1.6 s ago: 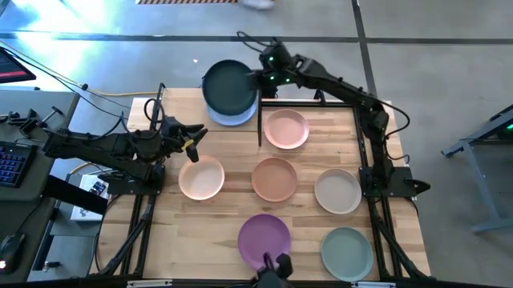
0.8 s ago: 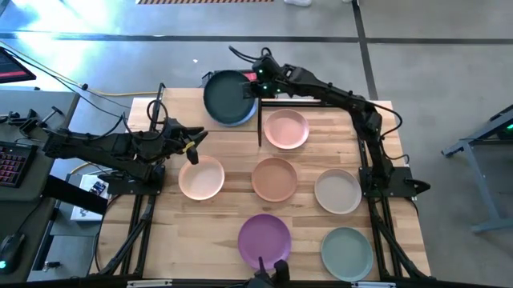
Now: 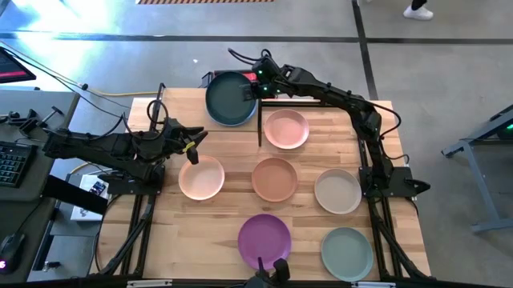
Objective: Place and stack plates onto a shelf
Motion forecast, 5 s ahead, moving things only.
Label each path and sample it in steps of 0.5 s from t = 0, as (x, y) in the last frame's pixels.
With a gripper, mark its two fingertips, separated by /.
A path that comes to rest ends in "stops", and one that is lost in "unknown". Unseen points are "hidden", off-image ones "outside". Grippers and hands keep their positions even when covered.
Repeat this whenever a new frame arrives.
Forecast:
robot's right gripper: (251, 93)/(251, 93) (250, 94)/(254, 93) (254, 103)/(258, 101) (254, 106)/(258, 105) (262, 105)/(266, 103) (281, 122)/(284, 119) (292, 146)/(293, 141) (291, 154)/(291, 149) (291, 151)/(291, 147) (293, 153)/(293, 148) (293, 151)/(293, 150)

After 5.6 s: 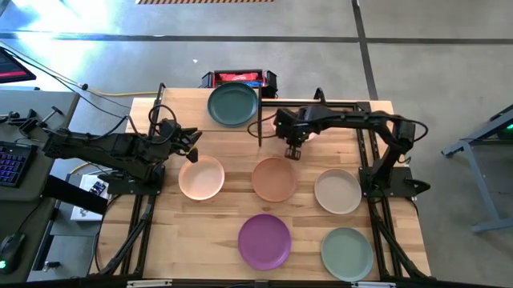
pink plate: (295, 124) (294, 109) (276, 82) (252, 66) (243, 72) (236, 83) (230, 94) stops
robot's right gripper: (290, 142)/(290, 142) (293, 126)/(293, 126) (280, 102)/(280, 102) (255, 91)/(255, 91) (244, 109)/(244, 109) (239, 118)/(239, 118) (239, 118)/(239, 118) (241, 118)/(241, 118) (243, 118)/(242, 115) stops

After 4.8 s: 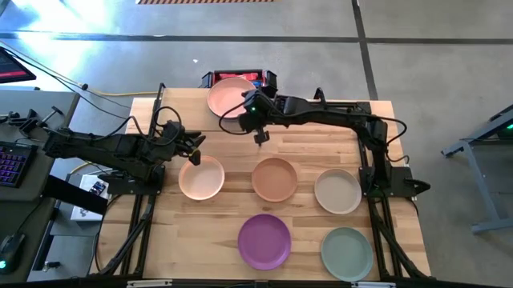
robot's left gripper: (202, 133)/(206, 136) (202, 133)/(206, 136) (203, 135)/(206, 138) (207, 141)/(210, 146) (227, 168)/(228, 173) (241, 193)/(243, 196) (247, 211)/(248, 214) (249, 222)/(251, 225) (249, 220)/(251, 224) (244, 218)/(246, 221) (246, 221)/(249, 224)
robot's right gripper: (246, 119)/(245, 115) (246, 119)/(245, 116) (259, 120)/(260, 116) (275, 155)/(277, 152) (280, 166)/(283, 163) (295, 161)/(297, 158) stops

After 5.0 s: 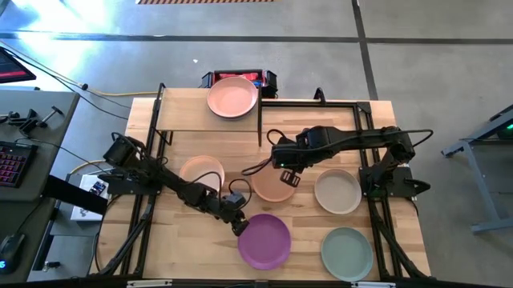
purple plate: (265, 242) (265, 242) (263, 243) (258, 234) (252, 174) (235, 113) (230, 92) (229, 84) (229, 90) (230, 93) (232, 94)
robot's left gripper: (246, 221)/(249, 224) (246, 222)/(249, 225) (249, 225)/(249, 225) (244, 215)/(244, 215) (233, 162)/(233, 162) (211, 110)/(211, 110) (206, 97)/(206, 97) (203, 85)/(203, 85) (206, 91)/(207, 91) (206, 90)/(207, 89) (210, 95)/(213, 95)
robot's right gripper: (292, 161)/(294, 158) (292, 161)/(294, 158) (292, 161)/(294, 158) (292, 157)/(294, 154) (297, 147)/(299, 144) stops

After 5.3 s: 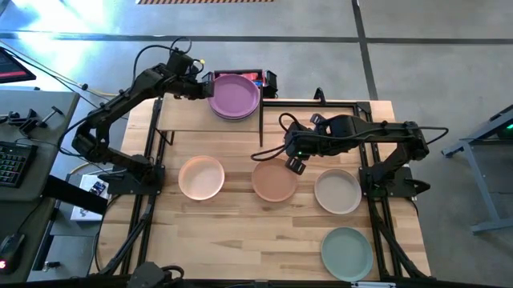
robot's left gripper: (208, 95)/(211, 95) (206, 98)/(209, 98) (207, 118)/(209, 119) (203, 142)/(205, 144) (194, 156)/(196, 158) (186, 160)/(188, 162) (184, 162)/(187, 164) (183, 163)/(186, 165) (184, 165)/(187, 167) (185, 166)/(186, 167) (190, 167)/(190, 168)
robot's right gripper: (294, 145)/(296, 142) (294, 145)/(296, 142) (302, 155)/(305, 151) (301, 182)/(304, 180) (288, 182)/(291, 181) (286, 176)/(289, 175) stops

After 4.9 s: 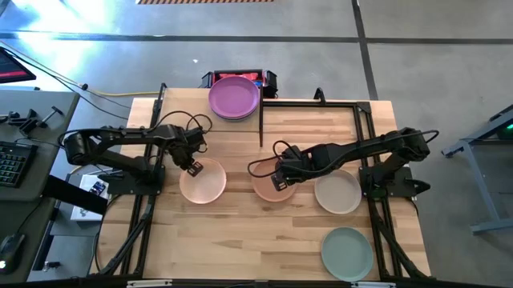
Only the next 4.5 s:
light peach plate: (203, 181) (207, 178) (200, 154) (193, 130) (186, 106) (180, 103) (185, 106) stops
robot's left gripper: (189, 168)/(189, 168) (191, 164)/(191, 164) (185, 147)/(185, 147) (177, 124)/(177, 124) (161, 111)/(161, 110) (156, 108)/(156, 108) (161, 109)/(162, 109) (161, 108)/(161, 108) (162, 108)/(166, 108) (176, 115)/(178, 115)

